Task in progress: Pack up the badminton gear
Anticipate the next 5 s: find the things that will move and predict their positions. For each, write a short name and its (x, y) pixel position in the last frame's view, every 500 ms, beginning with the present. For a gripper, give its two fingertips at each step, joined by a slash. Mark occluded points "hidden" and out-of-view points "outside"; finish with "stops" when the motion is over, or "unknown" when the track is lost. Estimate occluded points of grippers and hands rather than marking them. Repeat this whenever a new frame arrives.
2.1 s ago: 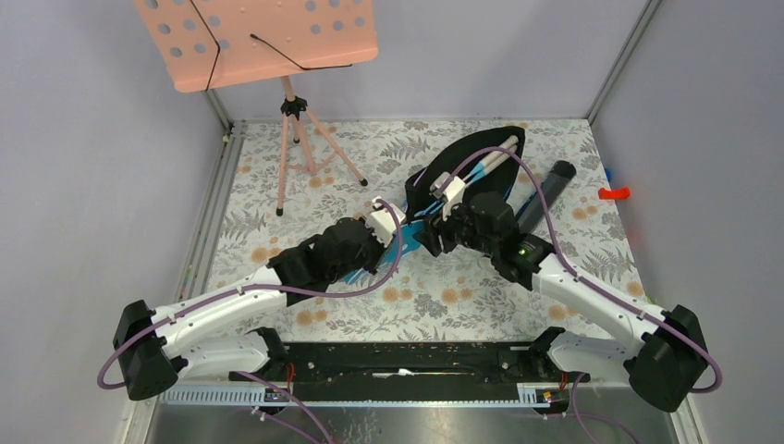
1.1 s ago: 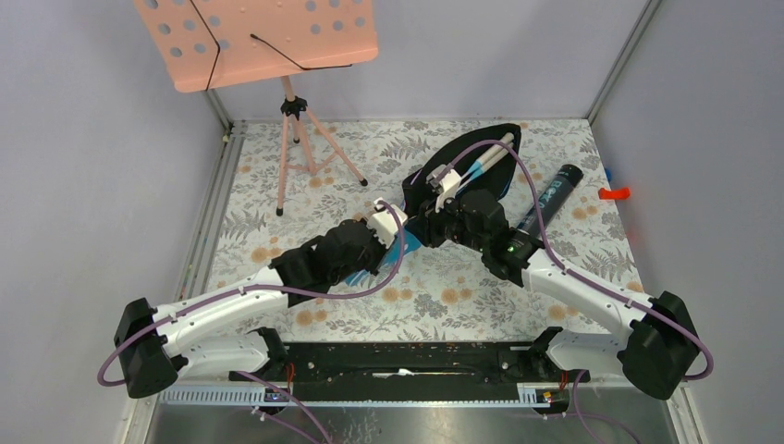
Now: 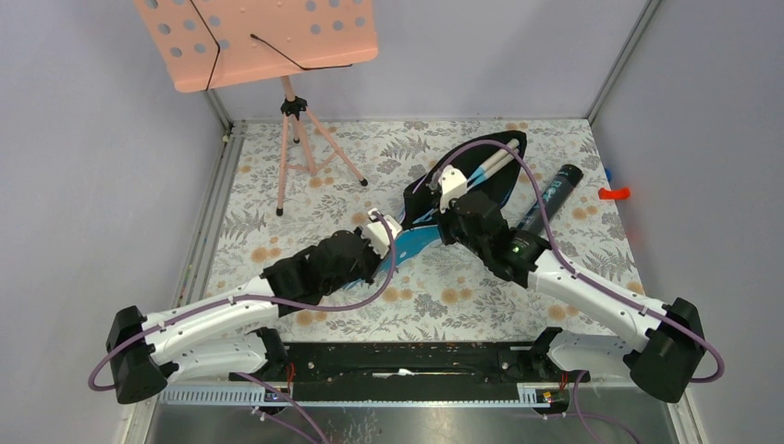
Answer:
robot's right gripper: (436, 216)/(436, 216) (417, 245)/(429, 228) (408, 244)/(418, 228) (420, 230)/(420, 230) (412, 243)/(420, 226) (402, 240)/(409, 227) (404, 232)/(407, 228) (411, 234)/(414, 231) (412, 231)/(416, 224) (415, 228)/(415, 228) (455, 210)/(455, 210)

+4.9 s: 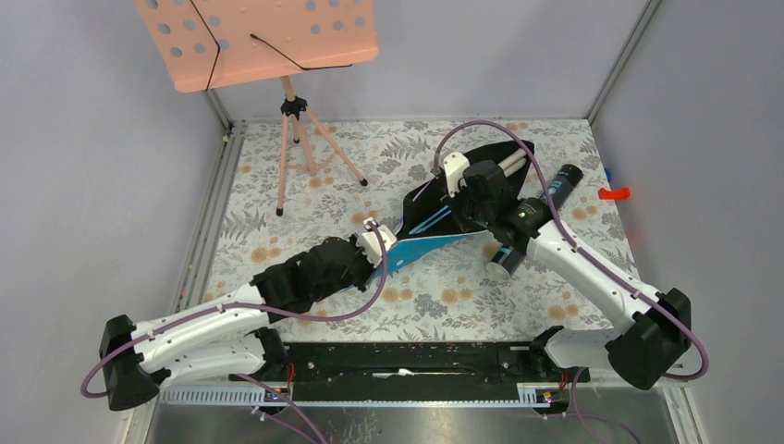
blue and black racket bag: (445, 212) (445, 212) (448, 211) (438, 211) (417, 211) (432, 211) stops
badminton racket with white grip: (437, 215) (437, 215) (440, 213) (434, 209) (419, 200) (428, 210) stops
badminton racket with white grip: (439, 221) (439, 221) (441, 220) (435, 215) (421, 206) (430, 216) stops
robot's right gripper: (454, 210)/(454, 210) (423, 233)/(434, 221) (404, 239)/(416, 230) (401, 236)/(401, 236) (415, 237)/(417, 236) (416, 254)/(428, 236) (415, 256)/(427, 237) (410, 253)/(421, 237) (408, 256)/(417, 242) (410, 250)/(413, 244) (420, 246)/(420, 246)

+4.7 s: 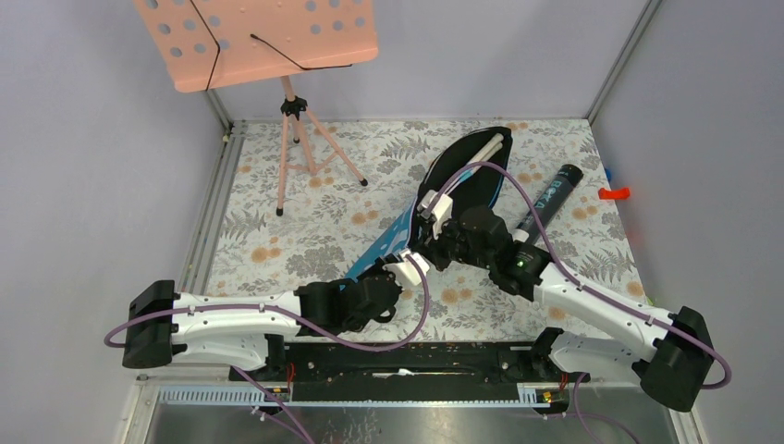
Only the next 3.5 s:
blue and black racket bag: (434, 209) (434, 207) (438, 214) (436, 218) (435, 220) (428, 208) (416, 207) (420, 224)
robot's left gripper: (389, 263)/(393, 267) (389, 262)/(392, 266) (375, 268)/(378, 272) (361, 273)/(365, 277) (359, 272)/(363, 276) (367, 268)/(372, 271) (372, 239)/(376, 241) (373, 242)/(383, 242)
robot's right gripper: (413, 245)/(413, 245) (420, 241)/(420, 241) (475, 198)/(475, 198) (520, 151)/(520, 151) (521, 160)/(521, 160) (522, 163)/(532, 162) (525, 146)/(556, 152) (514, 200)/(537, 214)

